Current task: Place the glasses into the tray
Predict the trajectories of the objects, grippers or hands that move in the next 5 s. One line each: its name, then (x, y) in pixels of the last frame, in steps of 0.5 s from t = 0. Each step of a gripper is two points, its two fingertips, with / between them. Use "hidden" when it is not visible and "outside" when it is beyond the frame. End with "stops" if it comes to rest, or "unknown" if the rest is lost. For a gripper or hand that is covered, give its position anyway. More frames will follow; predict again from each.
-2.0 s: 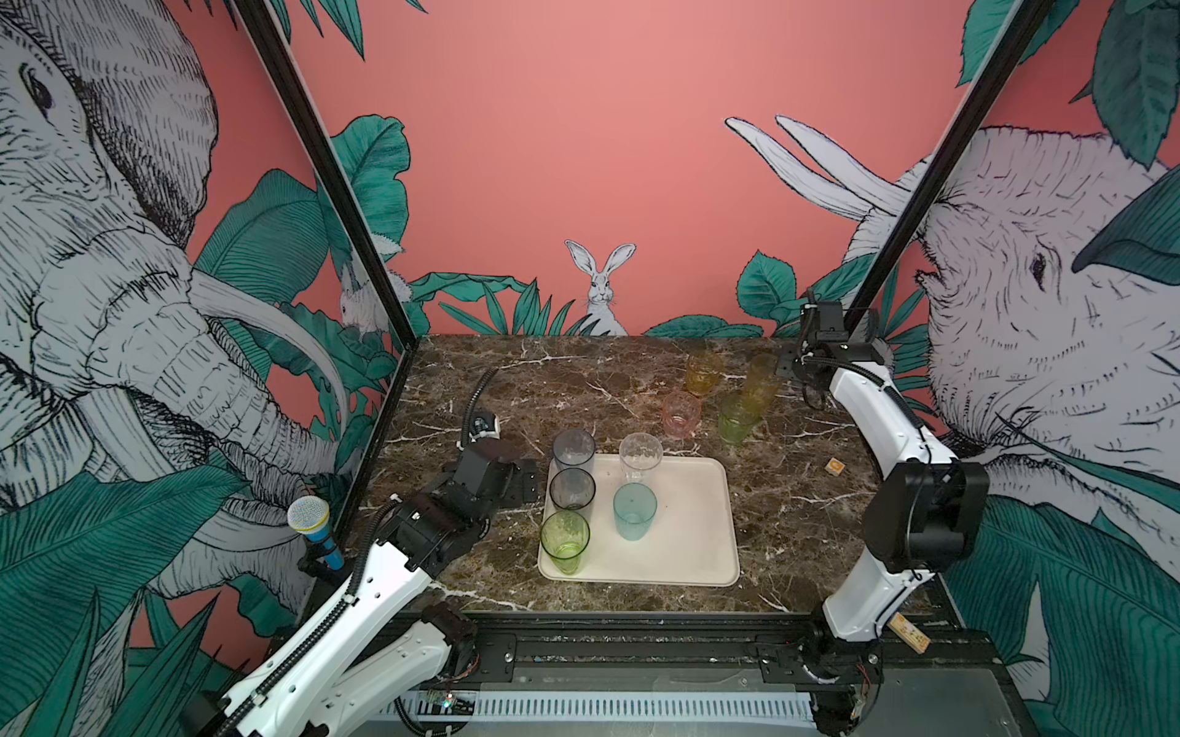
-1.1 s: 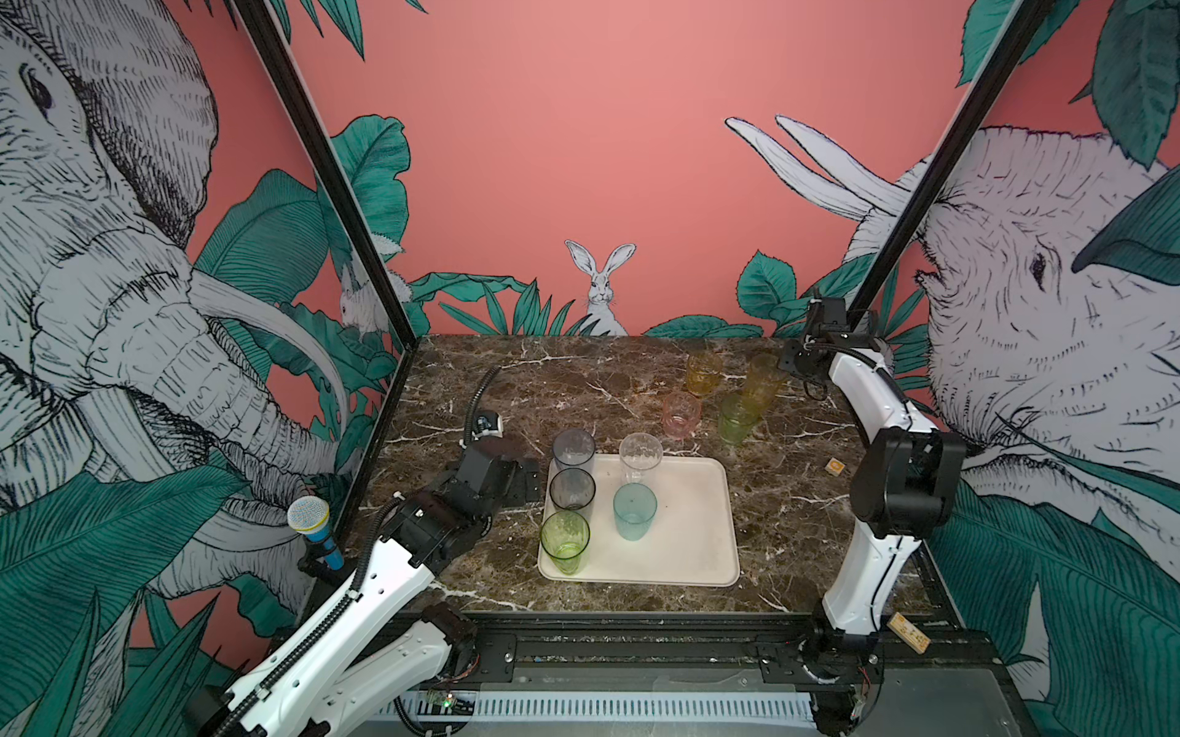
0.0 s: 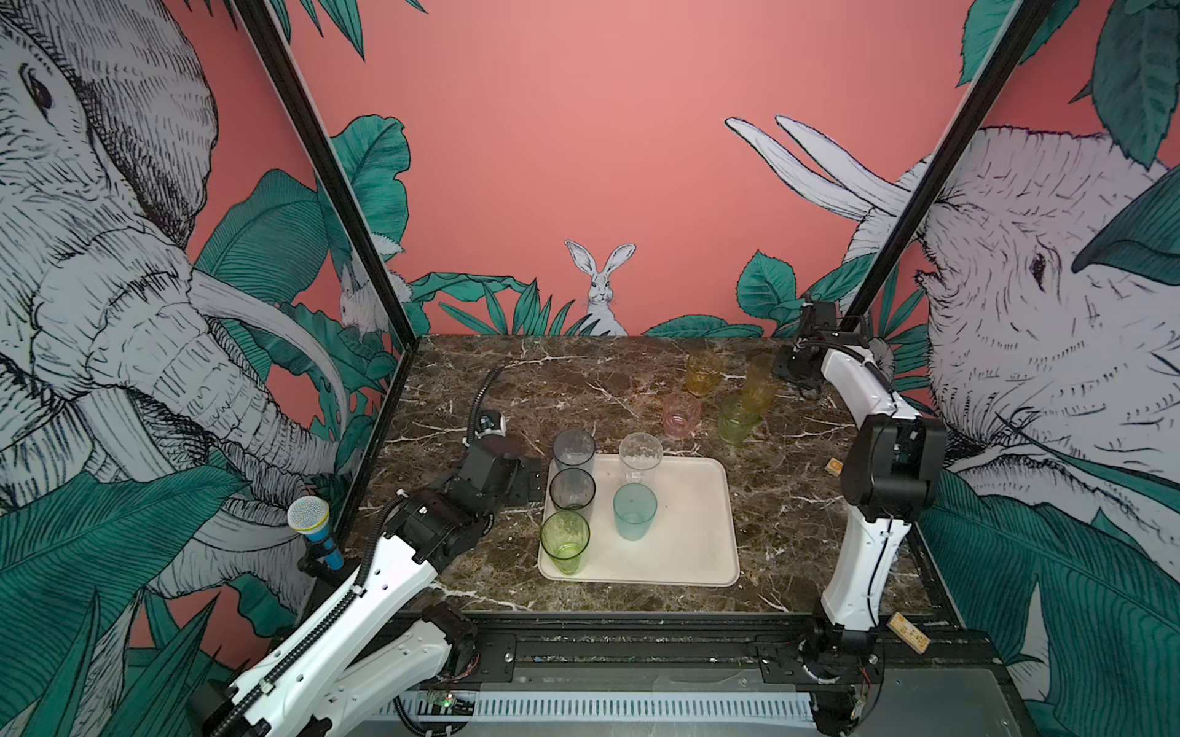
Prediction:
tall amber glass: (760, 385) (760, 385) (761, 386) (765, 384) (771, 378) (776, 372) (761, 412) (744, 456) (721, 511) (693, 541) (663, 551)
robot's right gripper: (778, 371)/(793, 378) (779, 374)/(786, 376) (783, 377)/(786, 379) (789, 377)/(792, 377) (802, 362)/(805, 363) (800, 366)/(803, 366) (775, 398)/(778, 398) (766, 444)/(768, 444) (739, 498)/(742, 497) (706, 526)/(709, 525) (674, 536)/(676, 535)

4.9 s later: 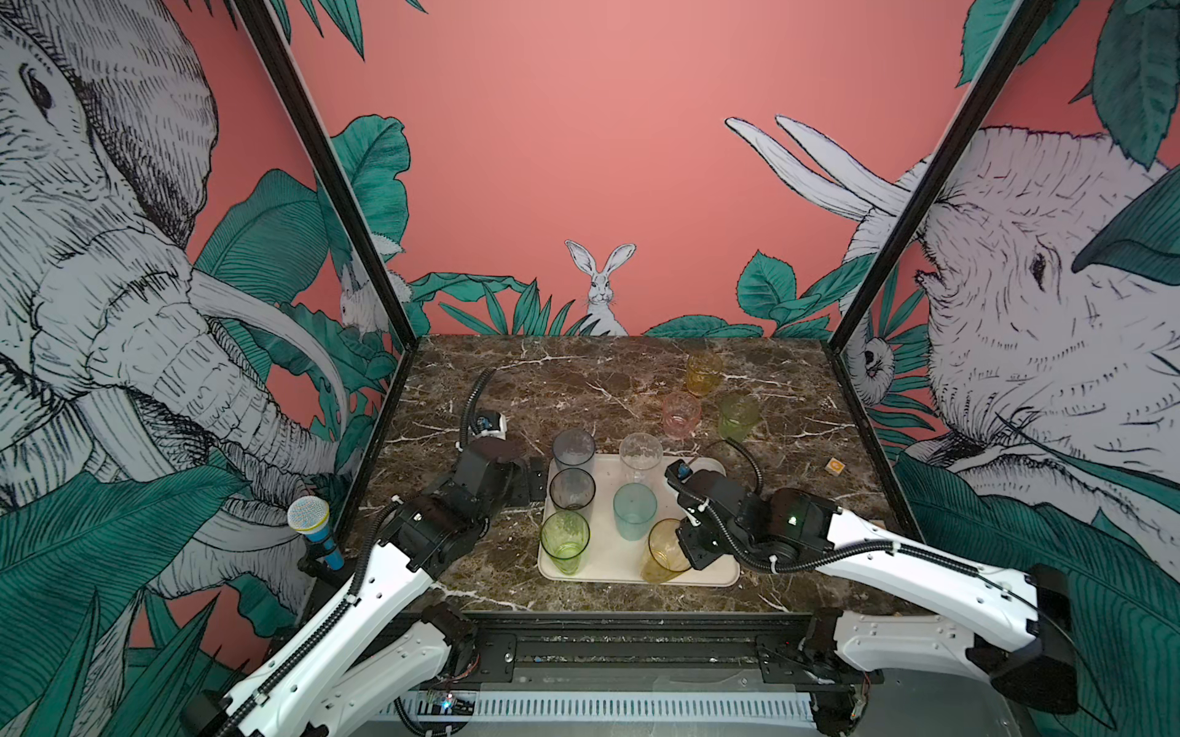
tall amber glass: (667, 551) (647, 553) (645, 551) (642, 550) stops
robot's right gripper: (679, 535)/(681, 534) (660, 538)/(662, 537) (656, 536)/(659, 535) (655, 535)/(657, 534) (654, 535)/(656, 534) (647, 539)/(656, 533) (644, 539)/(659, 530) (643, 532)/(658, 522) (647, 504)/(664, 493) (659, 451)/(681, 441) (694, 392)/(719, 388)

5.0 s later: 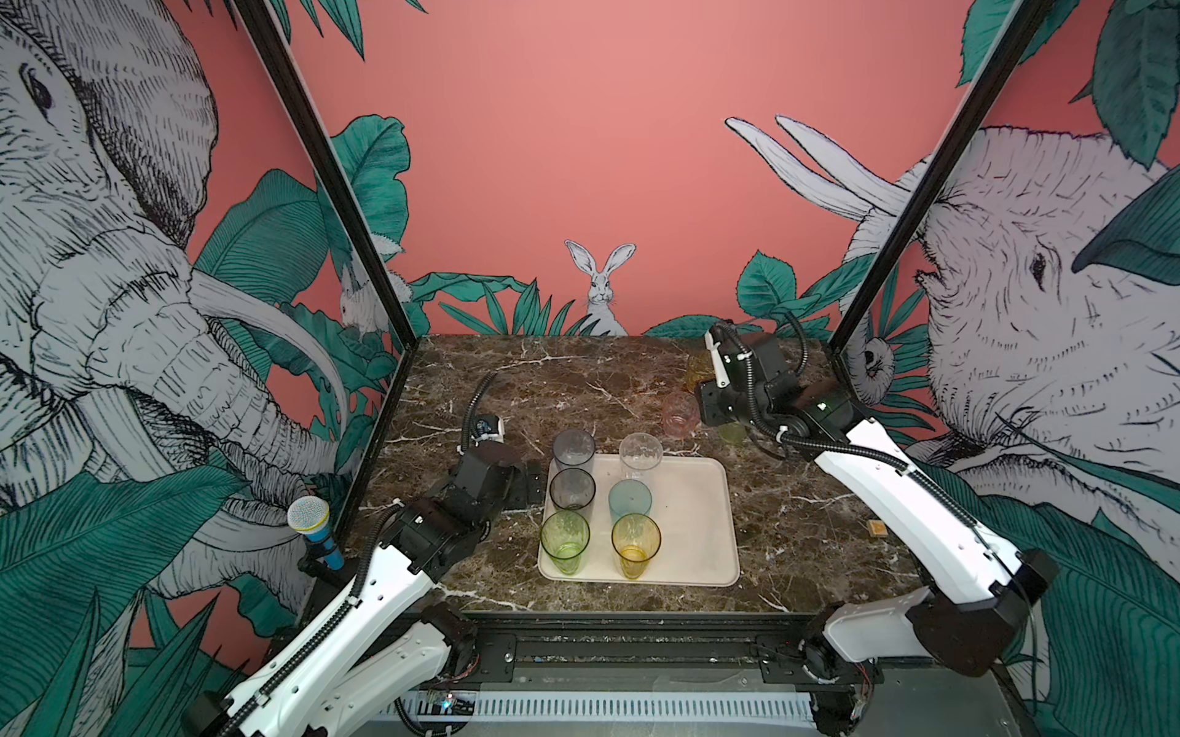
short amber glass: (702, 374) (702, 374) (702, 374) (702, 374) (702, 374) (702, 374) (702, 375) (704, 374) (710, 365) (719, 346) (723, 368)
robot's right gripper: (693, 392)/(719, 388) (712, 353)/(736, 353) (722, 350)/(743, 353) (721, 352)/(740, 356) (714, 356)/(732, 361) (711, 366)/(727, 370) (713, 371)/(722, 374) (716, 374)/(718, 374) (726, 362)/(728, 362) (735, 343)/(737, 344) (739, 364)/(742, 364)

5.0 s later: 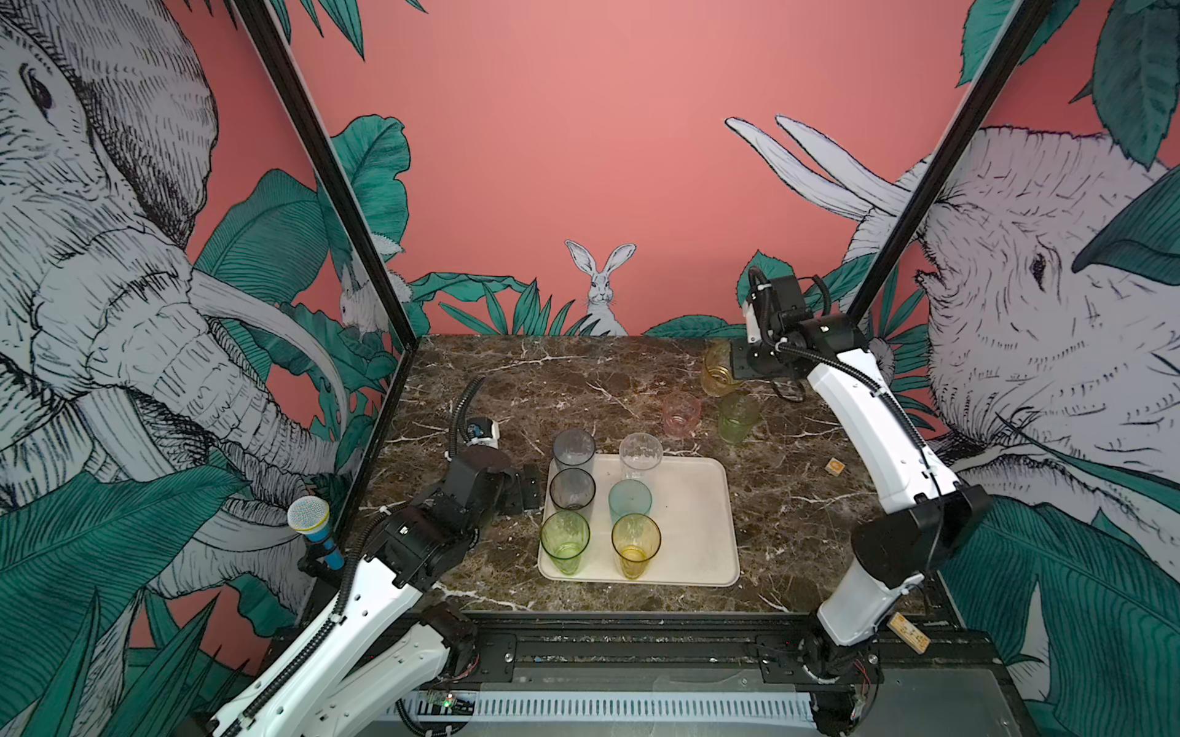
short amber glass: (723, 368) (721, 422) (709, 453) (700, 466) stops
robot's right gripper: (739, 364)/(742, 364) (739, 415)/(741, 415) (722, 455)/(724, 454) (715, 462)/(717, 462) (707, 468)/(709, 468) (706, 470)/(708, 470) (708, 469)/(710, 469) (706, 469)/(715, 468) (699, 457)/(722, 455) (699, 429)/(724, 427) (696, 401)/(721, 400)

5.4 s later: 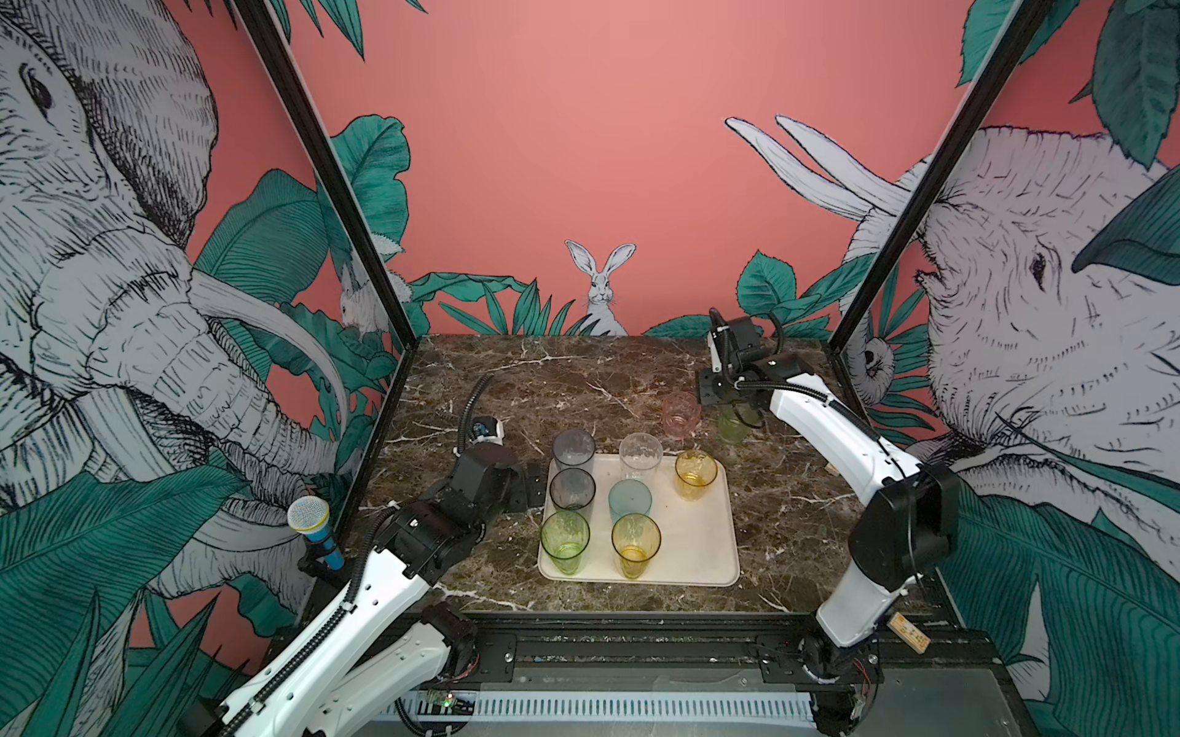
pink glass: (678, 415) (678, 415) (678, 415) (678, 415) (677, 415) (675, 414) (676, 412) (684, 403) (701, 399) (712, 442) (719, 492)
robot's right gripper: (696, 389)/(719, 389) (692, 394)/(714, 395) (685, 396)/(707, 397) (682, 404)/(703, 404) (681, 406)/(700, 406) (685, 408)/(694, 408) (690, 408)/(691, 408) (701, 397)/(702, 396) (722, 391)/(724, 391) (732, 431)/(734, 431) (736, 486)/(738, 486)

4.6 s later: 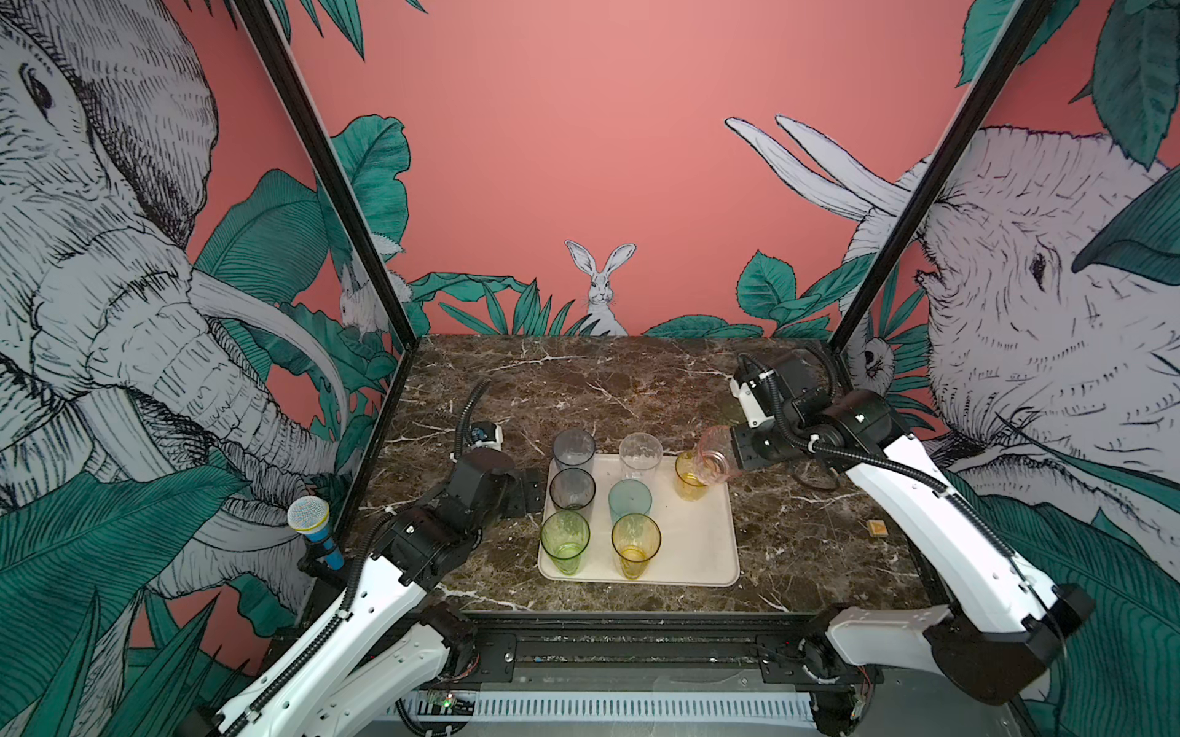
pink glass: (715, 453) (721, 507) (710, 529) (699, 529) (698, 524) stops
robot's right gripper: (735, 446)/(737, 446) (737, 498)/(738, 498) (726, 524)/(728, 524) (713, 528)/(715, 528) (715, 519)/(716, 519) (715, 518)/(717, 517) (713, 512)/(715, 512) (712, 511)/(716, 510) (708, 505)/(727, 504) (724, 463)/(748, 461) (742, 420)/(765, 424)

